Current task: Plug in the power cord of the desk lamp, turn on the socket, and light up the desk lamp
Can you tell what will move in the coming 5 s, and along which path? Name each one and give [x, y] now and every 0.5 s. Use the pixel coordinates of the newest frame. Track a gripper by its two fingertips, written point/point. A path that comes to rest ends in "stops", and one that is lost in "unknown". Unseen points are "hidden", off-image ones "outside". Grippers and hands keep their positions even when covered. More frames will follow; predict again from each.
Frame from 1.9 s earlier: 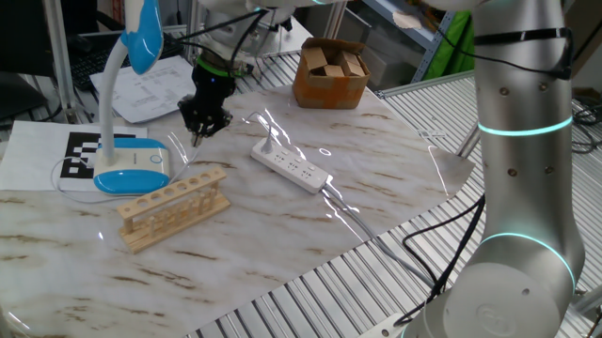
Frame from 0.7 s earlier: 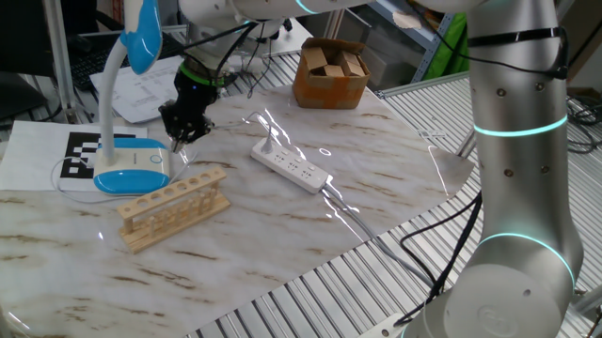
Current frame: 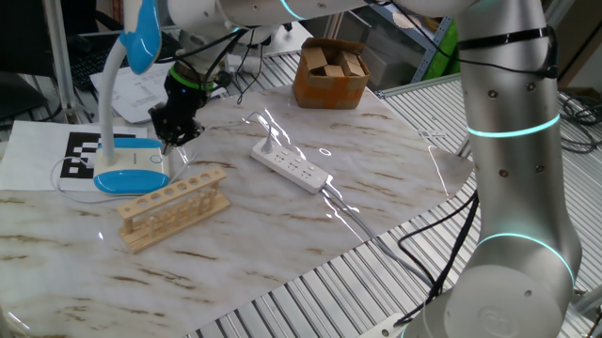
gripper: [164, 154]/[164, 154] [160, 155]/[160, 155] [158, 156]/[158, 156] [158, 157]/[158, 157] stops

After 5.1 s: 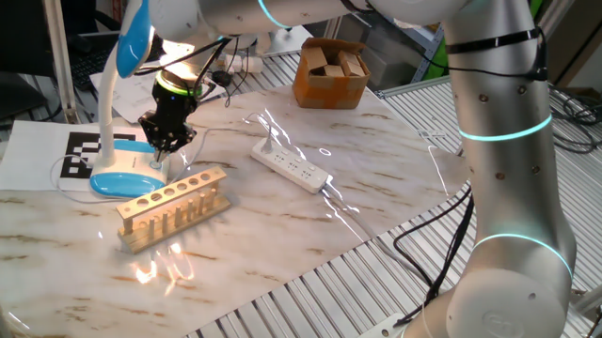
gripper: [159, 161]/[159, 161] [164, 155]/[164, 155] [179, 148]/[179, 148] [200, 147]/[200, 147] [209, 147]/[209, 147] [210, 145]/[210, 145] [210, 144]/[210, 144] [210, 144]/[210, 144] [214, 142]/[214, 142] stops

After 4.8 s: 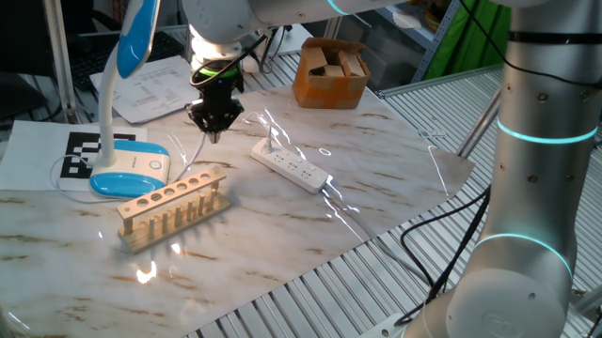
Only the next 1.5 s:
gripper: [213, 141]/[213, 141] [213, 141]/[213, 141] [232, 140]/[232, 140] [258, 144]/[258, 144]

